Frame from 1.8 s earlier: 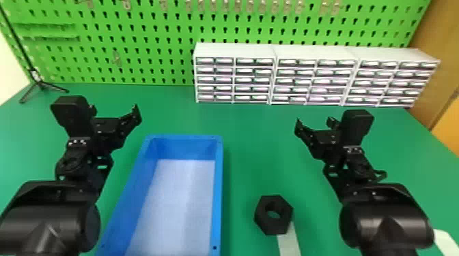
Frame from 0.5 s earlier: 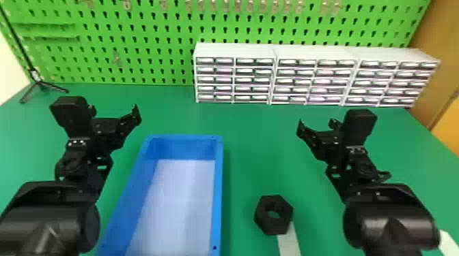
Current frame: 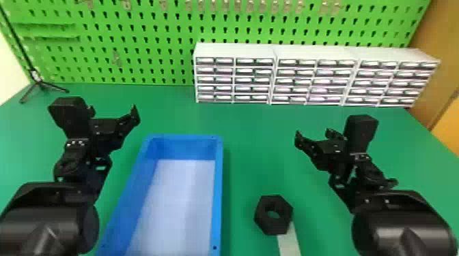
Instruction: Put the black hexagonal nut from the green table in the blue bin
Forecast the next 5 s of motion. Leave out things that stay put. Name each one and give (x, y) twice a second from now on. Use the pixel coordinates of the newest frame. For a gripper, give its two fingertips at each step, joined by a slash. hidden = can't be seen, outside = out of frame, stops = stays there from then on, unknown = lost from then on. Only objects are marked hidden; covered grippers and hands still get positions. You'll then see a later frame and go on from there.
robot's left gripper: (96, 106)/(134, 106) (93, 107)/(132, 106) (85, 107)/(125, 106) (80, 109)/(120, 108) (69, 110)/(111, 109) (50, 107)/(95, 107) (50, 108)/(95, 108) (51, 108)/(95, 107) (51, 107)/(96, 107) (51, 107)/(96, 107) (54, 105)/(99, 105)
robot's right gripper: (297, 131)/(324, 130) (303, 147)/(328, 142) (300, 168)/(321, 155) (297, 195)/(311, 174) (307, 215)/(317, 189) (298, 235)/(304, 206) (299, 231)/(305, 203) (301, 230)/(307, 202) (301, 229)/(306, 201) (295, 227)/(301, 198) (283, 225)/(287, 195)

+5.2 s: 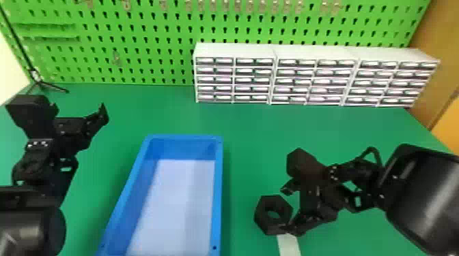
black hexagonal nut: (273, 215) (273, 215) (273, 215) (273, 215) (271, 217) (270, 216) (273, 206) (272, 187) (258, 166) (245, 146) (205, 139)
robot's left gripper: (59, 104)/(102, 104) (68, 100)/(110, 101) (71, 99)/(113, 100) (73, 99)/(115, 100) (74, 99)/(116, 100) (74, 99)/(115, 100) (74, 99)/(115, 100) (75, 100)/(117, 100) stops
robot's right gripper: (278, 227)/(280, 195) (277, 236)/(277, 203) (273, 243)/(272, 210) (268, 250)/(267, 217) (265, 245)/(264, 222) (265, 234)/(265, 225) (269, 225)/(269, 216) (272, 204)/(272, 196) (263, 179)/(264, 172) (239, 162)/(241, 154) (199, 155)/(201, 147)

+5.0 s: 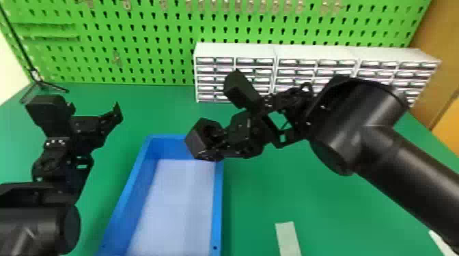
black hexagonal nut: (205, 139) (181, 142) (177, 151) (174, 159) (170, 184) (166, 199) (163, 201) stops
robot's right gripper: (199, 155)/(201, 147) (176, 160)/(177, 151) (172, 171)/(173, 162) (171, 178)/(171, 169) (170, 178)/(170, 169) (174, 188)/(173, 155) (177, 189)/(176, 150) (176, 181)/(178, 143) (188, 162)/(195, 129) (207, 139)/(219, 111) (226, 125)/(243, 103)

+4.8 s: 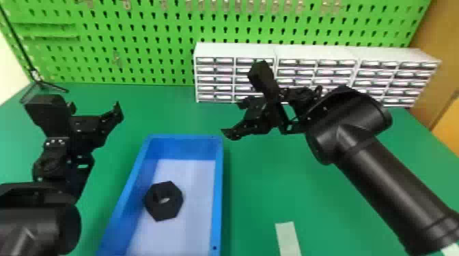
robot's left gripper: (76, 102)/(117, 102) (79, 105)/(120, 104) (80, 108)/(120, 107) (82, 108)/(122, 107) (86, 109)/(126, 108) (91, 114)/(130, 113) (94, 119)/(133, 118) (96, 118)/(135, 117) stops
robot's right gripper: (219, 131)/(234, 106) (237, 118)/(258, 99) (257, 112)/(283, 102) (273, 114)/(303, 109) (281, 116)/(313, 113) (285, 118)/(318, 117) (287, 121)/(319, 120) stops

